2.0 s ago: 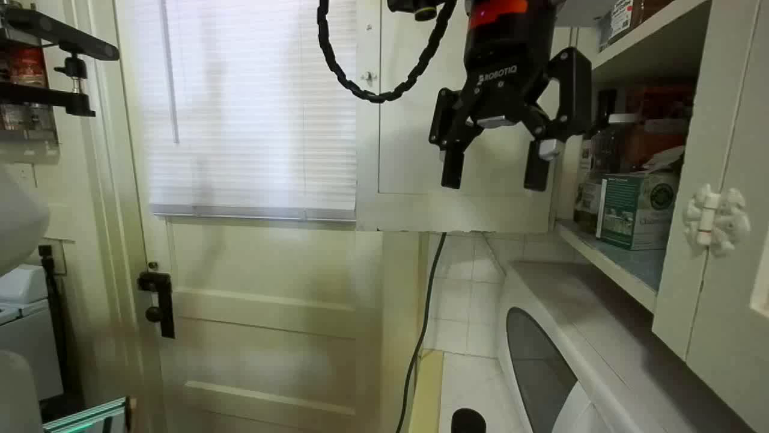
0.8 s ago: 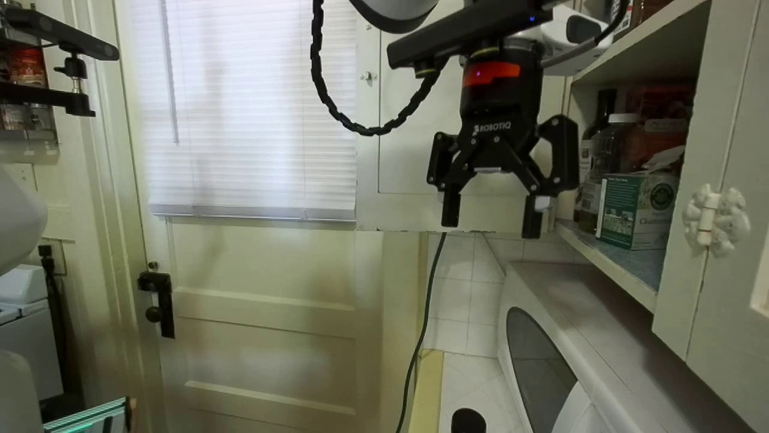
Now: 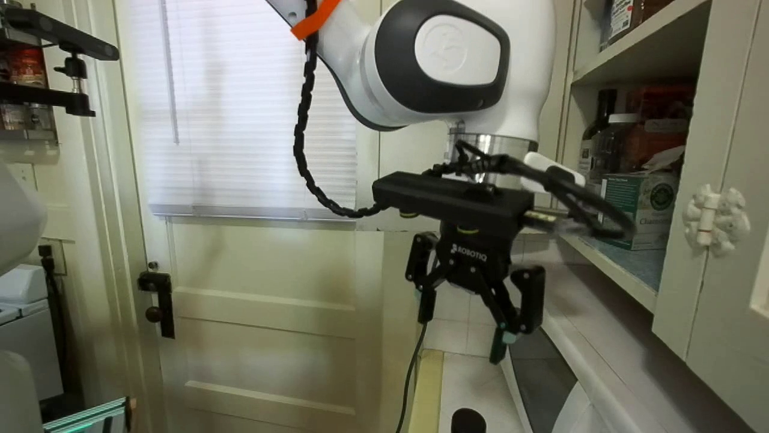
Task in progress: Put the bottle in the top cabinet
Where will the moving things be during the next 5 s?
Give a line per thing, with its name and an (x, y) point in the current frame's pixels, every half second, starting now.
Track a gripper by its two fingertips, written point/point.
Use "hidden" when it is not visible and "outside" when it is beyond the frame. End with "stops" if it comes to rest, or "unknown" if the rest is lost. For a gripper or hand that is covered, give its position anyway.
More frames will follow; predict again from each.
gripper: (495, 357)/(428, 322) (488, 374)/(421, 336) (499, 383)/(432, 346) (511, 428)/(442, 386) outside/(423, 419) outside/(420, 415) outside/(424, 412) outside/(425, 398) outside/(427, 410) outside/(446, 427) outside/(454, 432)

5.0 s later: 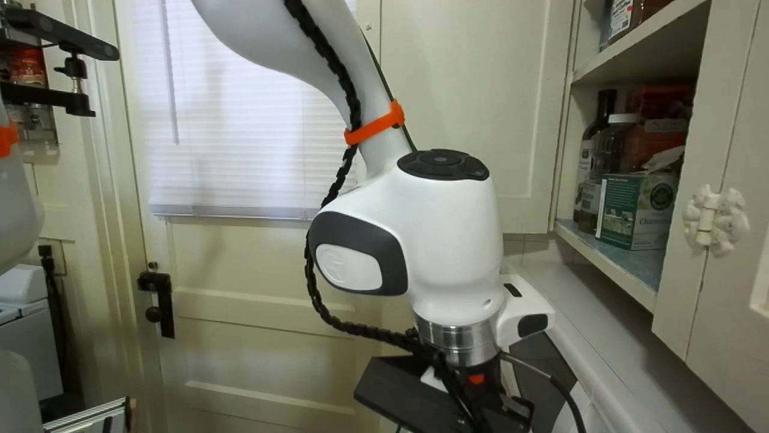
clear bottle of dark syrup: hidden hidden (456, 383) (453, 291) (453, 274) (488, 228) (580, 196) (618, 195) (637, 202) (643, 206) (648, 207)
gripper: outside/(454, 432) outside/(452, 424) (476, 349)/(445, 332) (472, 233)/(448, 223) (470, 219)/(448, 210) (494, 172)/(472, 170) (581, 121)/(554, 127) (620, 127)/(590, 131) (650, 135)/(616, 139) (660, 139)/(626, 142) (675, 132)/(636, 136)

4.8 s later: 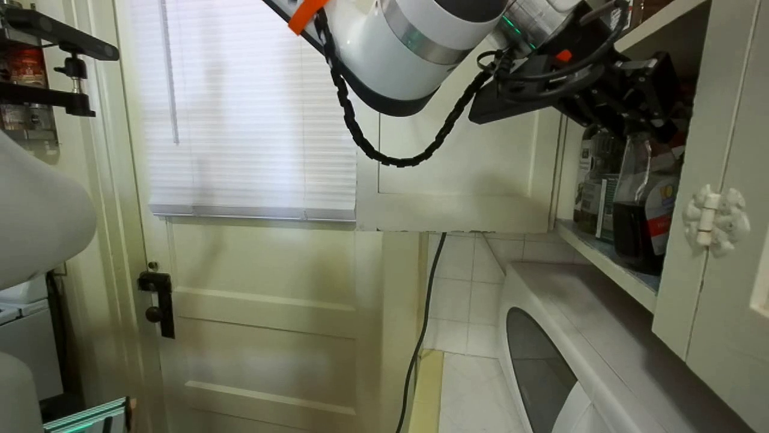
clear bottle of dark syrup: (649, 207) (648, 208) (648, 208) (648, 208) (648, 208) (648, 208) (648, 208) (650, 208) (654, 207) (658, 207) (668, 206)
gripper: (669, 136)/(633, 139) (693, 105)/(629, 116) (663, 100)/(597, 115) (614, 111)/(562, 132) (589, 184)/(569, 186) (597, 202)/(596, 202) (608, 210)/(607, 210) (616, 217)/(616, 217) (625, 212)/(624, 212) (639, 211)/(638, 211) (667, 206)/(666, 206)

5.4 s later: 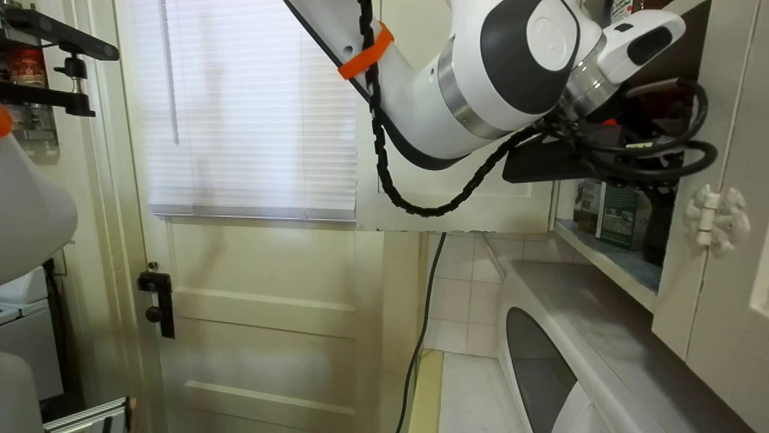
gripper: (667, 202)/(666, 202) (680, 194)/(679, 194) (685, 195)/(684, 195) (671, 202)/(670, 202) (670, 202)/(669, 202) (676, 186)/(676, 186) (646, 195)/(646, 195) (625, 194)/(624, 194) (662, 182)/(662, 181) (666, 203)/(666, 202) (662, 205)/(662, 204)

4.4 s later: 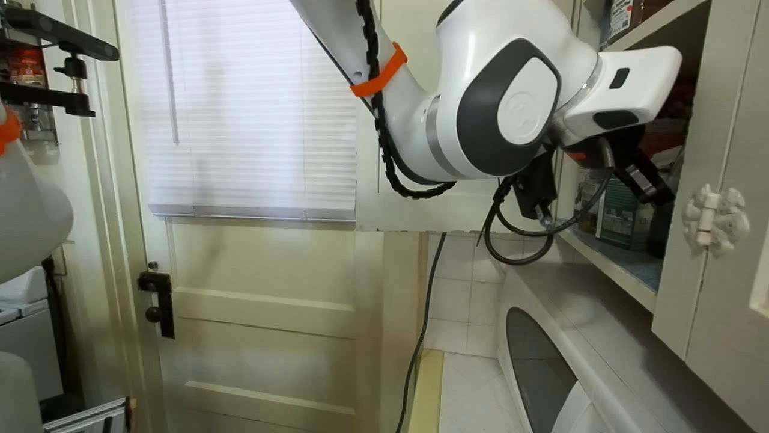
gripper: (664, 199)/(663, 199) (662, 205)/(661, 204) (673, 204)/(673, 203) (675, 203)/(675, 203) (687, 203)/(687, 203) (699, 203)/(698, 203) (697, 202)/(697, 202) (696, 207)/(696, 206) (685, 217)/(685, 217) (673, 236)/(673, 235) (642, 205)/(641, 204)

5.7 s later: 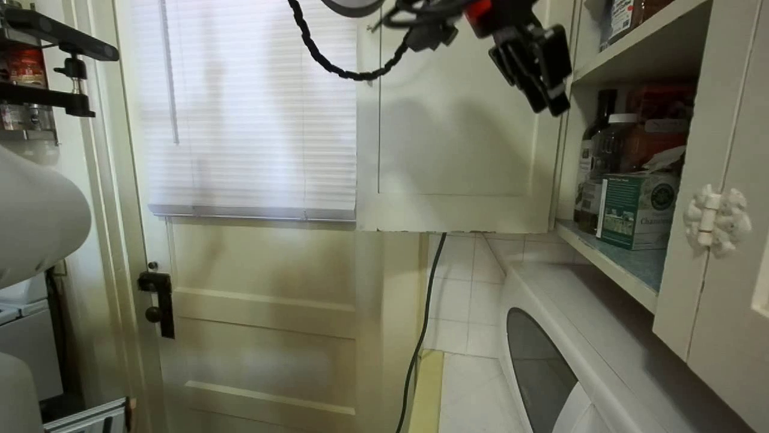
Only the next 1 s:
gripper: (563, 109)/(545, 107) (548, 0)/(514, 26) (550, 21)/(518, 40)

